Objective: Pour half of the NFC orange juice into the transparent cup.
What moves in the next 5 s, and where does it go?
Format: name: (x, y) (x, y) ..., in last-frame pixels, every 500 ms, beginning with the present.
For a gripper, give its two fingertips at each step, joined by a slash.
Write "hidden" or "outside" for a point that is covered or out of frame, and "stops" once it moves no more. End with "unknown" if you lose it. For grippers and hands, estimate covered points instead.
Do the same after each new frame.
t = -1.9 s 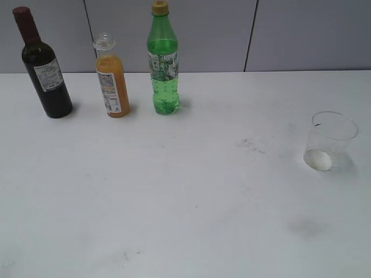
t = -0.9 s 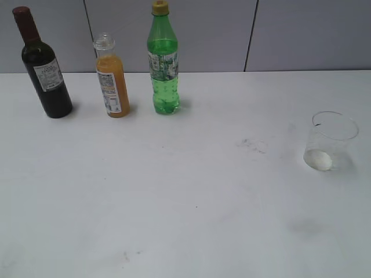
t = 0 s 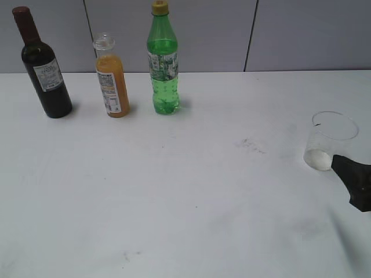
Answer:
transparent cup: (328, 141) (328, 141) (328, 141) (326, 140) (325, 139) (325, 138) (320, 138) (259, 130) (177, 121) (126, 152) (112, 171)
robot's right gripper: (339, 161)/outside (328, 171)/(367, 165) (313, 189)/(350, 184) (305, 155)/(340, 149) (303, 144)/(336, 140) (300, 150)/(329, 145) (297, 150)/(324, 145) (244, 156)/(260, 136) (150, 145)/(162, 118) (97, 175)/(106, 147) (106, 199)/(110, 170)

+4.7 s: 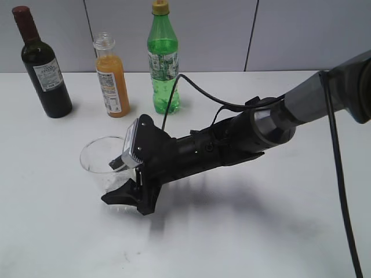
transparent cup: (111, 171) (113, 172) (119, 167) (119, 167) (118, 164) stops
robot's right gripper: (103, 196)/(108, 167) (106, 198)/(111, 170) (113, 198)/(119, 166) (129, 193)/(135, 162) (158, 182)/(167, 155) (252, 69)/(275, 42) (347, 65)/outside outside outside outside outside

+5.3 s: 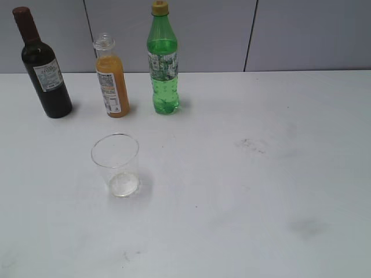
robot's left gripper: outside outside outside outside (46, 70)/(75, 76) (78, 89)/(102, 98) (91, 85)/(113, 94) (108, 89)/(129, 99) (112, 88)/(132, 97) (112, 83)/(131, 91) (112, 83)/(133, 92)

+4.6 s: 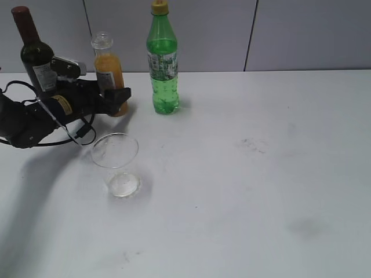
orange juice bottle: (110, 77) (109, 76) (110, 76) (106, 75) (96, 75) (89, 72) (68, 65) (38, 62) (21, 79) (8, 102) (15, 123)
robot's left gripper: (112, 84)/(131, 92) (113, 81)/(134, 90) (121, 83)/(142, 94) (122, 88)/(137, 95) (109, 87)/(124, 94) (105, 86)/(120, 94) (85, 80)/(103, 91) (50, 82)/(72, 96) (14, 100)/(40, 115) (7, 112)/(33, 129) (10, 127)/(32, 149)

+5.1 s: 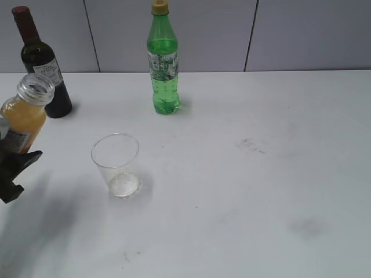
orange juice bottle: (19, 127) (25, 135) (30, 132) (36, 135) (38, 141) (43, 136) (46, 134) (46, 133) (48, 132) (51, 130) (50, 128)
robot's left gripper: (14, 130)/(34, 153) (14, 139)/(32, 163) (16, 134)/(33, 158) (23, 134)/(37, 160) (24, 141)/(37, 167) (29, 131)/(41, 157) (29, 128)/(38, 155) (27, 124)/(36, 152) (23, 120)/(31, 148) (30, 118)/(37, 146) (28, 117)/(33, 145)

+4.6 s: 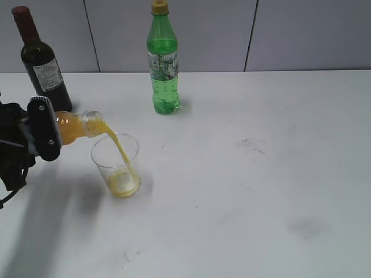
orange juice bottle: (51, 130) (50, 127) (49, 125) (48, 123) (49, 122) (49, 122) (50, 114) (54, 100) (61, 83) (68, 66) (85, 76)
robot's left gripper: (30, 119)/(36, 146) (27, 116)/(33, 144) (24, 112)/(29, 140) (22, 106)/(26, 134) (23, 104)/(27, 132) (21, 105)/(26, 134) (30, 111)/(42, 137) (43, 108)/(67, 126) (43, 86)/(69, 94) (77, 72)/(98, 80) (101, 84)/(118, 93)

